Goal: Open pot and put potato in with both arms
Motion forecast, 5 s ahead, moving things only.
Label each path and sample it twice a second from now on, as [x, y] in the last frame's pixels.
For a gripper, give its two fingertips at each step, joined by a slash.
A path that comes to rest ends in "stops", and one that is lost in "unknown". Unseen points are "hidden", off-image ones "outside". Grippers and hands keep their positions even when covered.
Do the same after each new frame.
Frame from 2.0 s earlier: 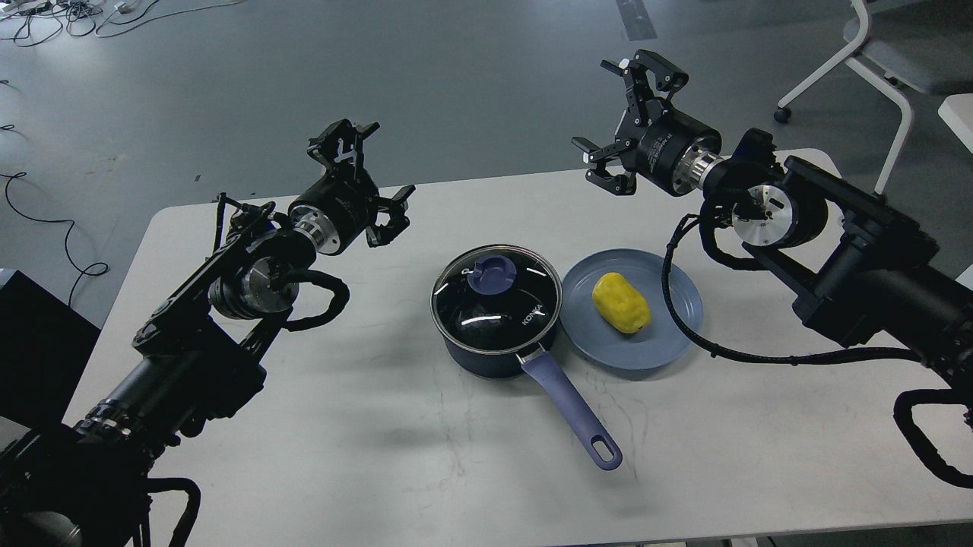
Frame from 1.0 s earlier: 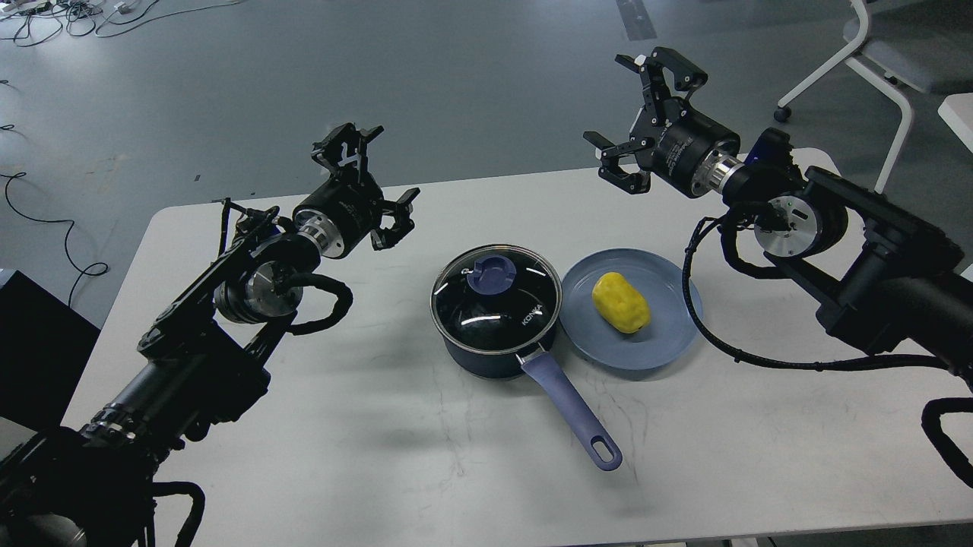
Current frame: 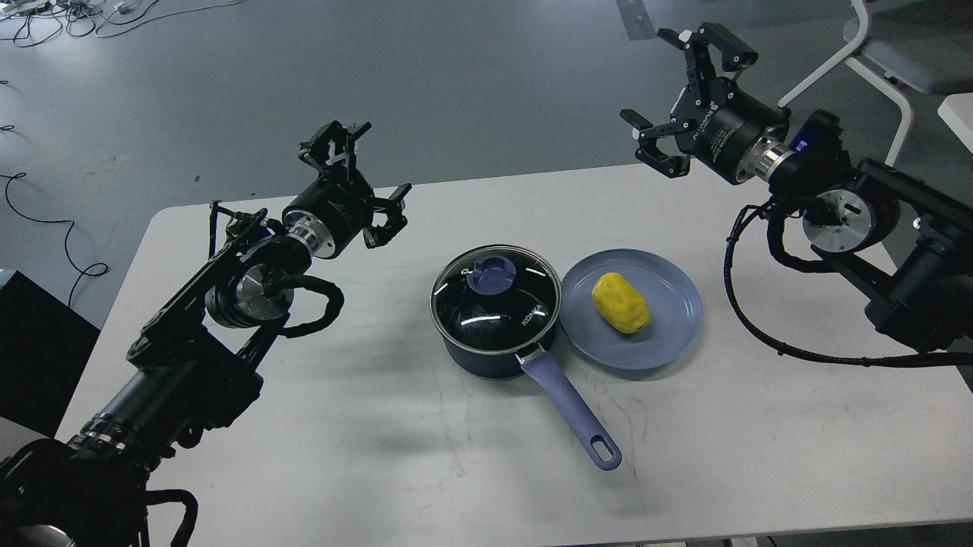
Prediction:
glass lid with blue knob: [496, 299] [496, 299] [496, 299] [496, 299] [496, 299] [496, 299] [496, 299] [499, 302] [499, 302] [494, 278] [486, 236]
robot's left gripper: [365, 123]/[404, 178] [414, 87]/[391, 130] [579, 228]/[532, 179] [549, 273]/[508, 227] [540, 287]/[500, 240] [537, 297]/[498, 251] [530, 301]/[491, 256] [535, 314]/[498, 268] [530, 292]/[515, 274] [524, 281]/[511, 268] [521, 215]/[507, 201]
robot's right gripper: [658, 32]/[621, 106] [704, 64]/[661, 131] [732, 81]/[687, 146] [734, 78]/[688, 143] [737, 79]/[691, 143] [739, 79]/[694, 143] [740, 80]/[694, 144] [744, 78]/[697, 143] [745, 80]/[699, 144] [747, 86]/[702, 149] [749, 89]/[705, 152]

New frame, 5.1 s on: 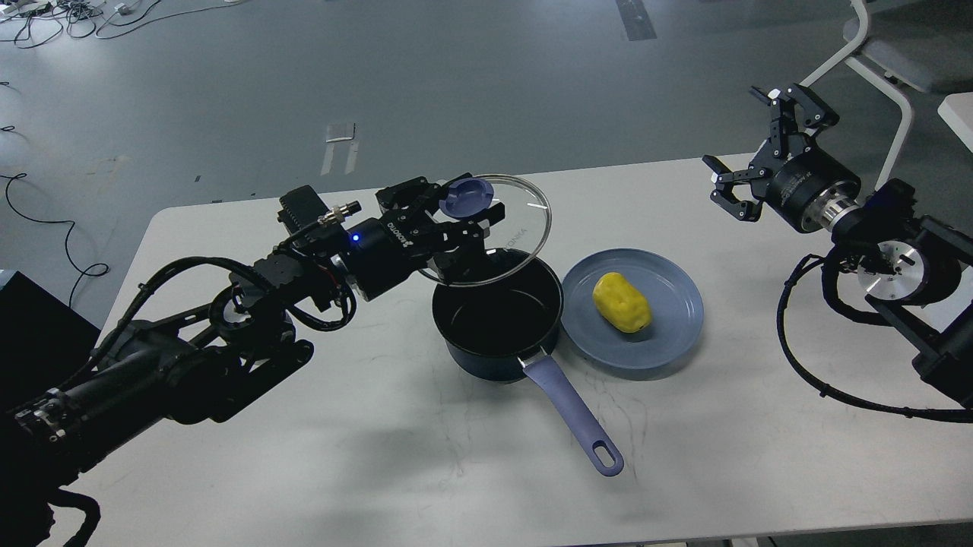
glass lid with blue knob: [485, 229] [387, 264] [335, 314] [339, 320] [343, 327] stops
yellow potato: [620, 302] [620, 302] [620, 302] [620, 302] [620, 302] [620, 302] [620, 302] [620, 302] [613, 292] [605, 261] [562, 276]
robot's left gripper: [500, 205]/[486, 191] [356, 276]/[341, 267] [359, 293]/[339, 285] [368, 316]/[325, 298] [357, 271]/[313, 268] [342, 73]/[343, 123] [356, 83]/[374, 148] [351, 87]/[368, 151] [343, 92]/[360, 155] [342, 96]/[359, 158] [336, 82]/[355, 146]
robot's right gripper: [749, 88]/[705, 152] [745, 91]/[701, 154] [744, 96]/[702, 159] [749, 98]/[707, 161] [750, 98]/[708, 161] [700, 104]/[701, 157] [632, 284]/[671, 271] [607, 315]/[641, 298] [614, 323]/[625, 315] [604, 273]/[612, 266] [511, 293]/[527, 277]

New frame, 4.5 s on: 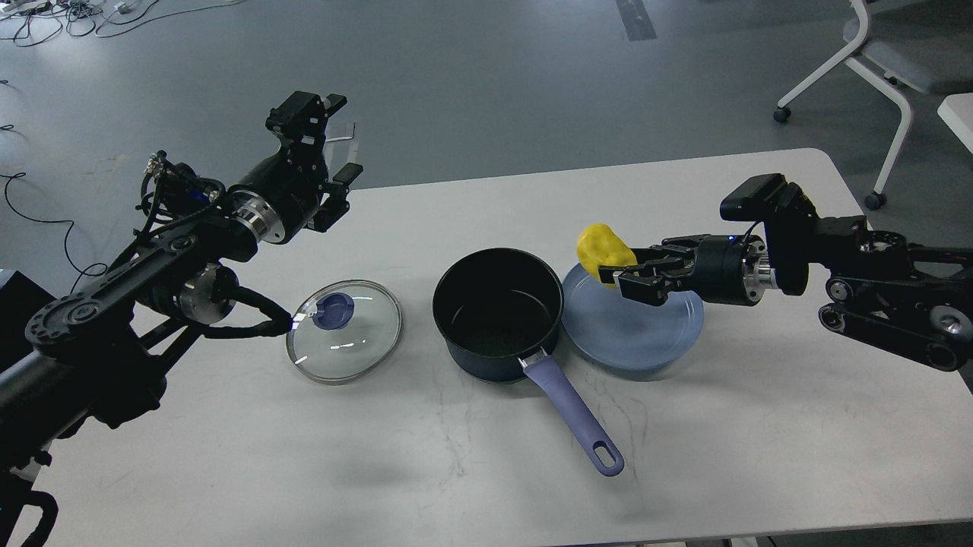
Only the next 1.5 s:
yellow potato: [605, 252] [558, 279] [511, 305] [515, 317]
robot's left gripper: [342, 95]/[359, 158] [335, 79]/[355, 143] [329, 77]/[353, 142] [303, 91]/[348, 151]
robot's right gripper: [602, 264]/[610, 258] [505, 307]/[527, 284] [513, 272]/[551, 250] [579, 18]/[560, 95]

